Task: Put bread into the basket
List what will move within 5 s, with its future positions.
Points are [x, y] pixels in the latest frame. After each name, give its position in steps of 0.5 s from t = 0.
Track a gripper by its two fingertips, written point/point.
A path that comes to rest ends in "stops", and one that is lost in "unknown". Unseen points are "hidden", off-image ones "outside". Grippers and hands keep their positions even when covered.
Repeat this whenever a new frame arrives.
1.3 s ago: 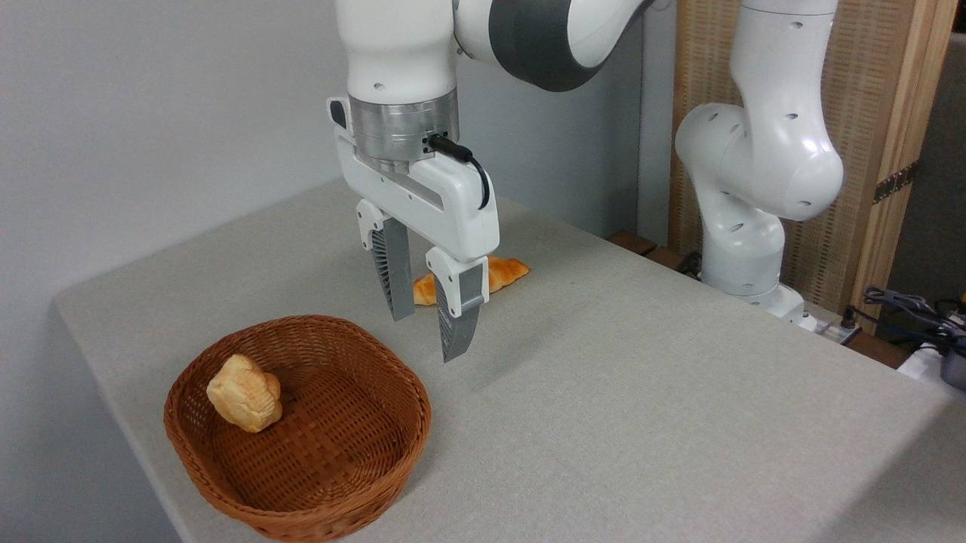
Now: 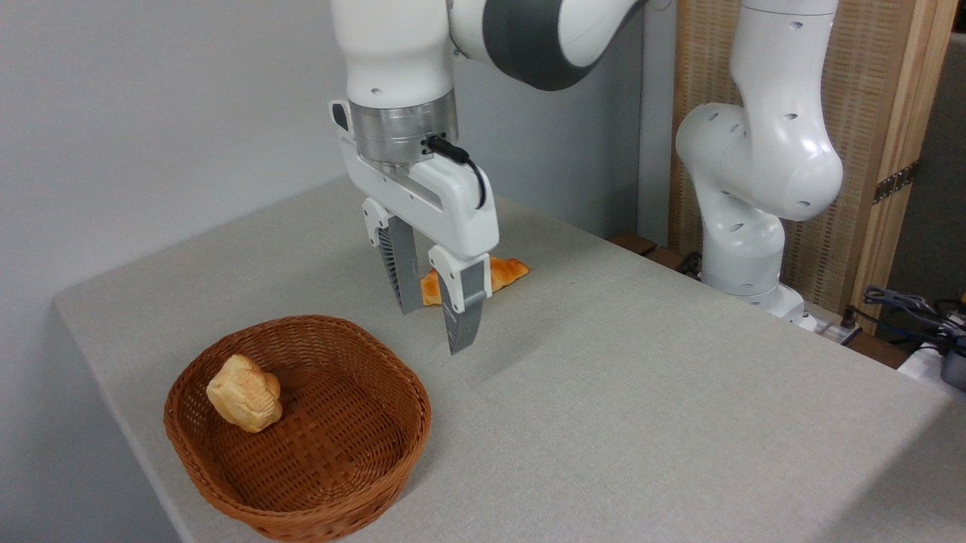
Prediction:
long golden croissant: [466, 279] [466, 279] [466, 279] [466, 279] [466, 279] [466, 279] [452, 272] [429, 259] [326, 308] [297, 370] [278, 412]
robot gripper: [460, 350]/[412, 311] [464, 324]/[431, 290] [467, 299]/[450, 270] [469, 285]/[462, 260] [468, 287]/[463, 264] [467, 290]/[463, 268] [453, 281]/[450, 262] [430, 265]/[427, 249] [341, 312]/[328, 294] [313, 352]/[292, 320] [312, 369]/[283, 329]

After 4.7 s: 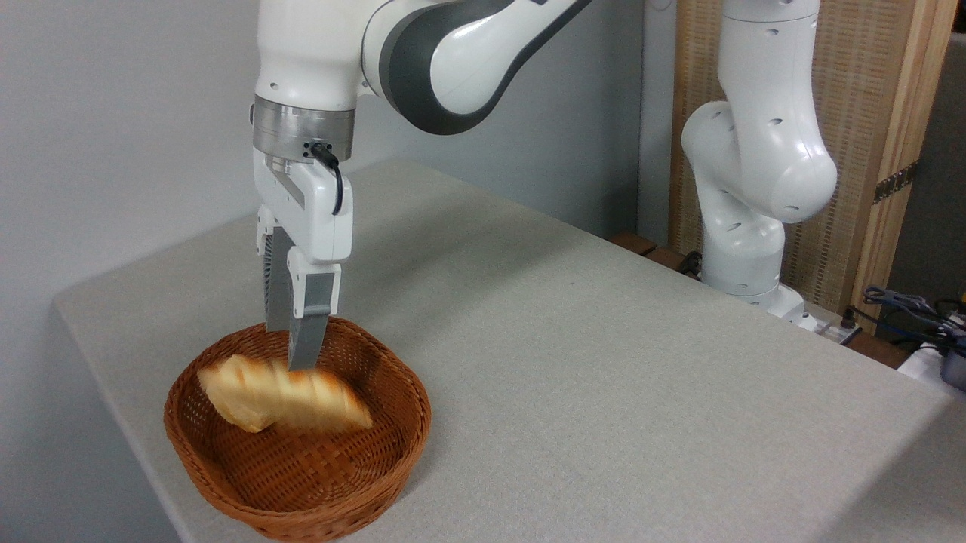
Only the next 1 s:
long golden croissant: [285, 395] [273, 424] [273, 424]
robot gripper: [302, 368]/[278, 330] [318, 370]/[287, 327] [405, 351]/[359, 312]

